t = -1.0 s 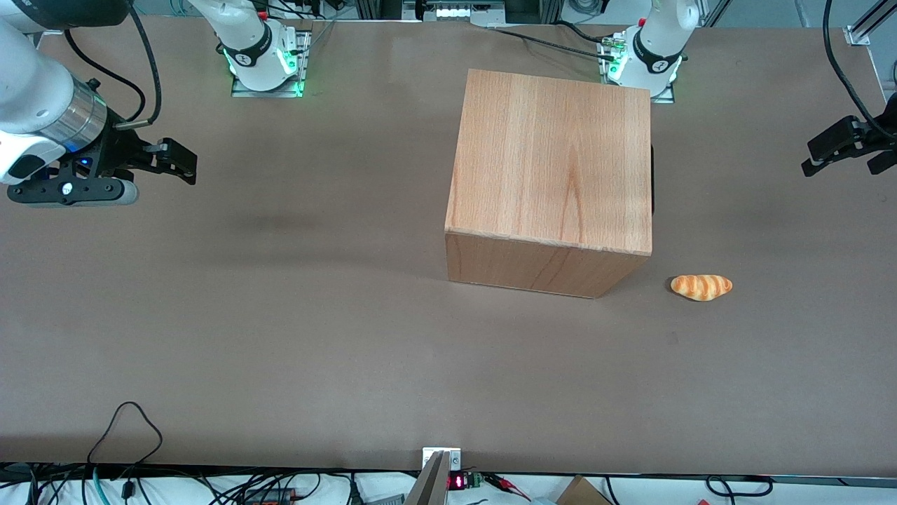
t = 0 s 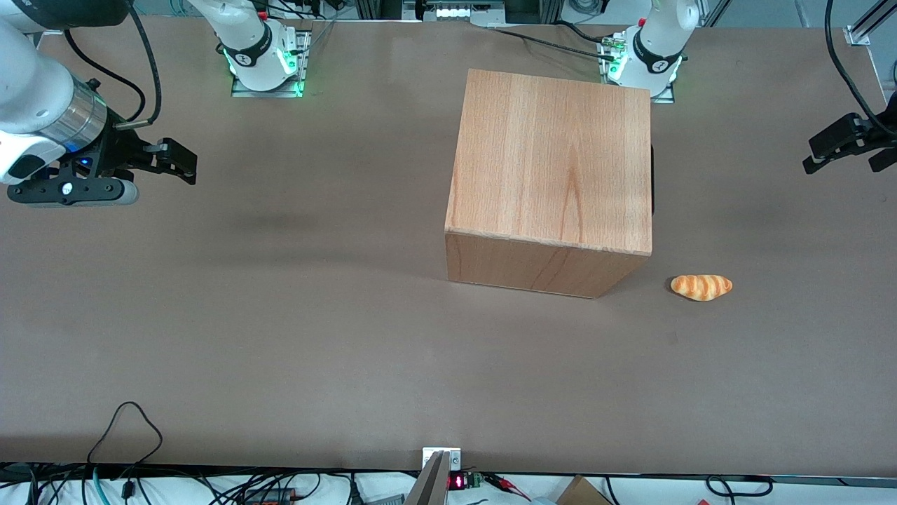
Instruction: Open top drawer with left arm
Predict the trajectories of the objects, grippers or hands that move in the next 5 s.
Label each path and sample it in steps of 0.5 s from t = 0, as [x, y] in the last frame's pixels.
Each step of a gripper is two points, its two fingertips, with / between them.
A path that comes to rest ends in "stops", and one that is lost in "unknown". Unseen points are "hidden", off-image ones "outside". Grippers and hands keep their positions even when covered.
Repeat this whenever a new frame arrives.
wooden top drawer with black handle: [586, 185] [586, 185] [586, 185] [586, 185] [586, 185] [586, 185] [586, 185] [591, 186] [601, 187] [611, 188] [629, 189]
right gripper: [806, 171]/[803, 161] [780, 174]/[777, 165] [748, 177]/[747, 168] [703, 183]/[702, 173] [668, 188]/[667, 179] [660, 187]/[660, 179] [652, 187]/[652, 178] [654, 188]/[654, 180] [663, 191]/[663, 183] [672, 194]/[672, 186] [692, 198]/[692, 191]

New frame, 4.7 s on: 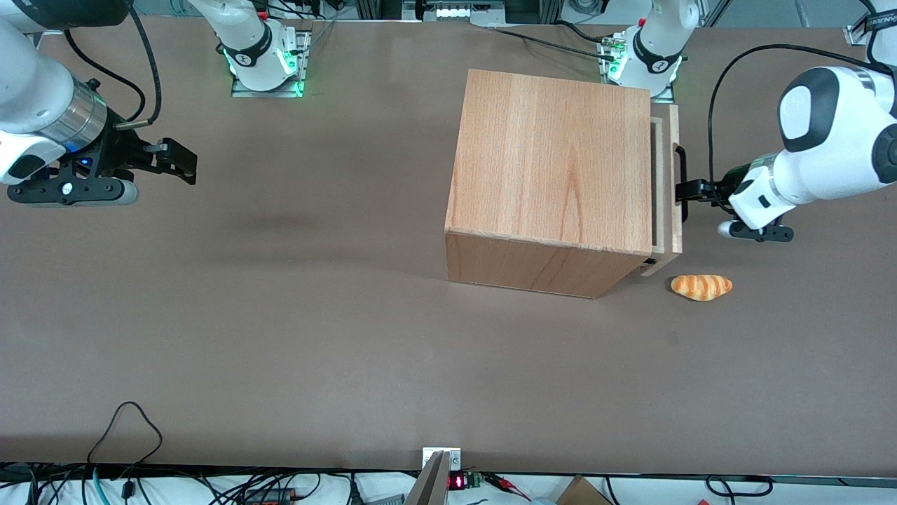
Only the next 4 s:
wooden top drawer with black handle: [615, 188] [642, 190] [668, 192] [690, 194] [707, 196] stops
right gripper: [677, 195]/[677, 188] [706, 201]/[706, 194] [735, 207]/[735, 199] [760, 211]/[760, 203] [778, 215]/[778, 207] [798, 218]/[797, 211] [827, 222]/[824, 213] [821, 215]/[819, 206] [809, 209]/[806, 199]

